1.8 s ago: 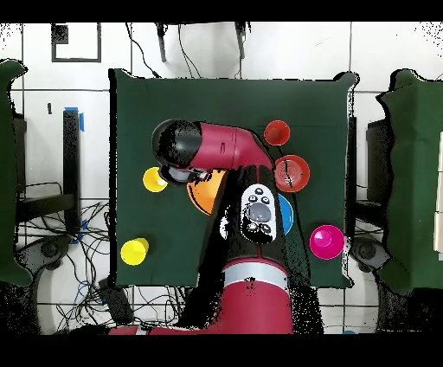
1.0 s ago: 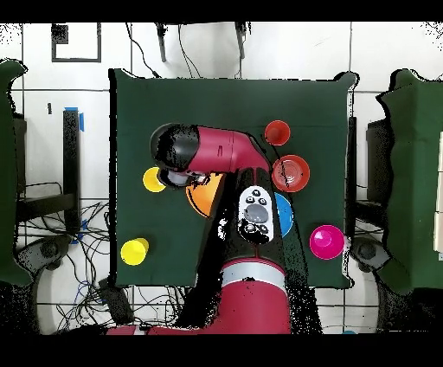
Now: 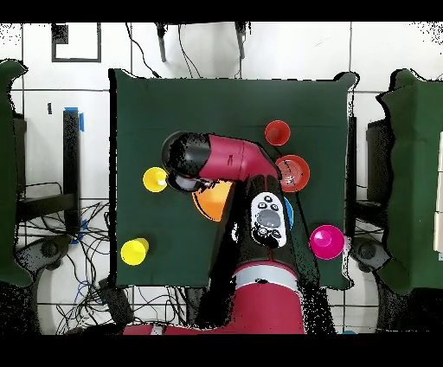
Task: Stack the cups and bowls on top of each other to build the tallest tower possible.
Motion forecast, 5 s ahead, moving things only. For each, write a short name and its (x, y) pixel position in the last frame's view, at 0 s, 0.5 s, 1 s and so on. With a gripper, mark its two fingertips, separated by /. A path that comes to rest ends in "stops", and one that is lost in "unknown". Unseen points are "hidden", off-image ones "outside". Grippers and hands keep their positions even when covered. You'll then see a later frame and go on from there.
large orange bowl: (227, 187) (226, 188) (226, 188) (222, 186) (218, 183) (218, 183) (218, 183) (216, 181) stops
gripper: (195, 179)/(195, 179) (195, 181)/(195, 181) (194, 180)/(194, 180) (194, 180)/(194, 180) (187, 176)/(201, 181) (187, 176)/(200, 181) (187, 175)/(200, 181) (174, 182)/(187, 186) (159, 188)/(174, 193) (154, 191)/(170, 197) (179, 173)/(193, 180)

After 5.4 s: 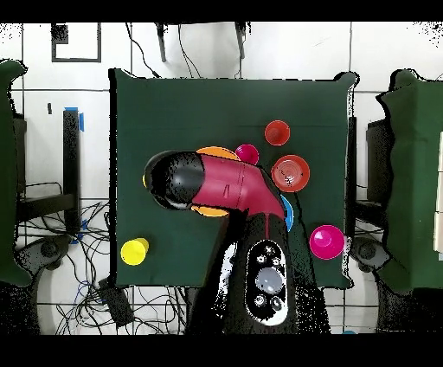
gripper: (185, 179)/(199, 186) (184, 186)/(198, 194) (213, 196)/(226, 205) (243, 209)/(255, 218) (250, 212)/(263, 220) (252, 213)/(265, 220) (252, 216)/(265, 221) (247, 216)/(260, 220) (249, 219)/(261, 224) (258, 218)/(270, 223) (266, 216)/(278, 221)

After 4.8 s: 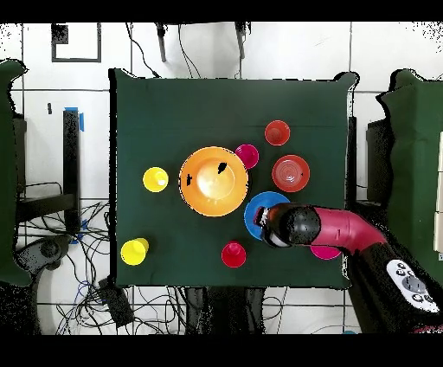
gripper: (261, 217)/(273, 222) (270, 214)/(282, 219) (278, 215)/(290, 220) (280, 222)/(293, 227) (275, 229)/(287, 233) (271, 235)/(283, 238) (282, 241)/(294, 245) (287, 247)/(299, 251) (283, 244)/(295, 248) (283, 245)/(295, 248) (279, 246)/(291, 249)

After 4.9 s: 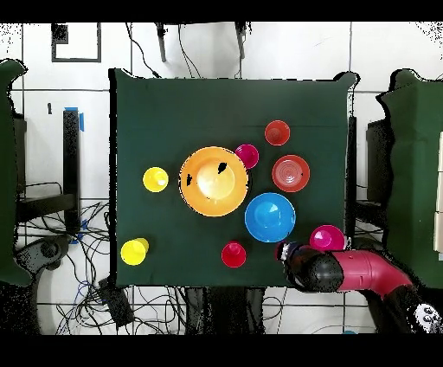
gripper: (279, 246)/(291, 249) (269, 247)/(281, 249) (262, 246)/(274, 248) (260, 248)/(271, 250) (268, 248)/(279, 251) (282, 254)/(293, 260) (280, 261)/(291, 269) (280, 261)/(290, 270) (282, 263)/(291, 272) (283, 264)/(292, 274) (277, 267)/(285, 277)

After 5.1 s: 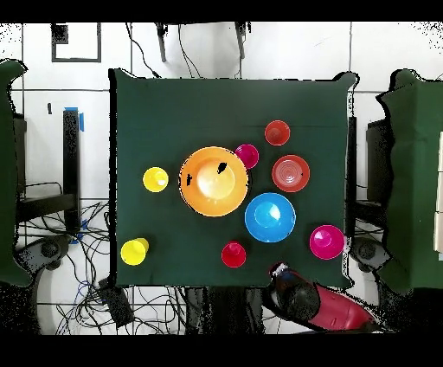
gripper: (276, 267)/(284, 278) (273, 264)/(281, 275) (273, 264)/(281, 274) (274, 263)/(281, 274) (277, 258)/(285, 269) (279, 252)/(287, 262) (274, 255)/(282, 265) (269, 260)/(276, 270) (273, 257)/(280, 267) (283, 250)/(291, 261) (285, 246)/(293, 257)

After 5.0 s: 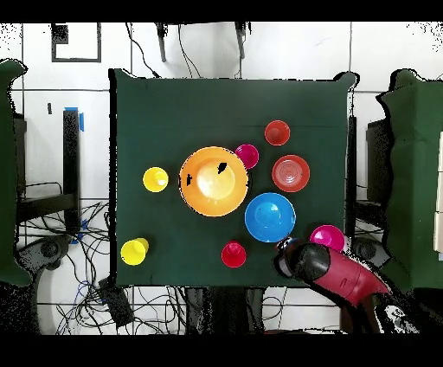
gripper: (285, 247)/(293, 259) (284, 240)/(291, 251) (278, 232)/(286, 242) (274, 229)/(282, 239) (276, 228)/(284, 239) (277, 227)/(284, 238) (274, 228)/(282, 238) (268, 227)/(276, 237) (263, 226)/(271, 236) stops

